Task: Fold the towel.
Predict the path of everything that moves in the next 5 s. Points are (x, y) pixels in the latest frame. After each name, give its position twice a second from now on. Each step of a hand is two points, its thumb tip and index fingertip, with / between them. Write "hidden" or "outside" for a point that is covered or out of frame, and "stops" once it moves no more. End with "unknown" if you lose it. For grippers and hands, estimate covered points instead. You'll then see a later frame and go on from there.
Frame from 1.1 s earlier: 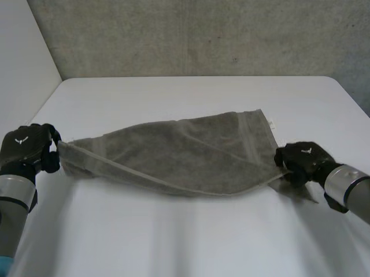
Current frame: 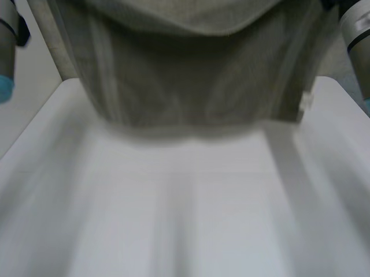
gray towel: (194, 61) (186, 94) (191, 154) (197, 160) (195, 157) (193, 156) (193, 156) (224, 160) (255, 163) (207, 165) (197, 163)
left robot hand: outside (54, 81)/(57, 71) (56, 134)/(62, 125) (70, 133)/(70, 113) (81, 134)/(75, 98) (92, 137)/(80, 87) (101, 145)/(87, 92) (102, 146)/(88, 93) (103, 147)/(90, 94) (108, 151)/(95, 97) (116, 138)/(105, 80)
right robot hand: outside (292, 88)/(281, 72) (298, 141)/(286, 130) (297, 139)/(282, 123) (296, 146)/(277, 114) (298, 157)/(278, 114) (314, 184)/(298, 148) (342, 167)/(332, 133) (369, 151)/(367, 118) (172, 170)/(156, 147) (173, 166)/(157, 145)

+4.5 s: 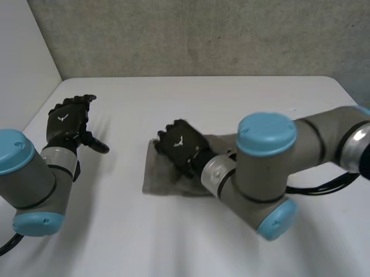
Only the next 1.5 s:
gray towel: (207, 165) (197, 163) (187, 162) (184, 164)
left robot hand: (108, 151)/(95, 97) (116, 138)/(105, 80) (124, 126)/(114, 63) (149, 157)/(145, 103)
right robot hand: (172, 170)/(156, 147) (173, 166)/(157, 145) (173, 162)/(157, 144) (194, 177)/(177, 139)

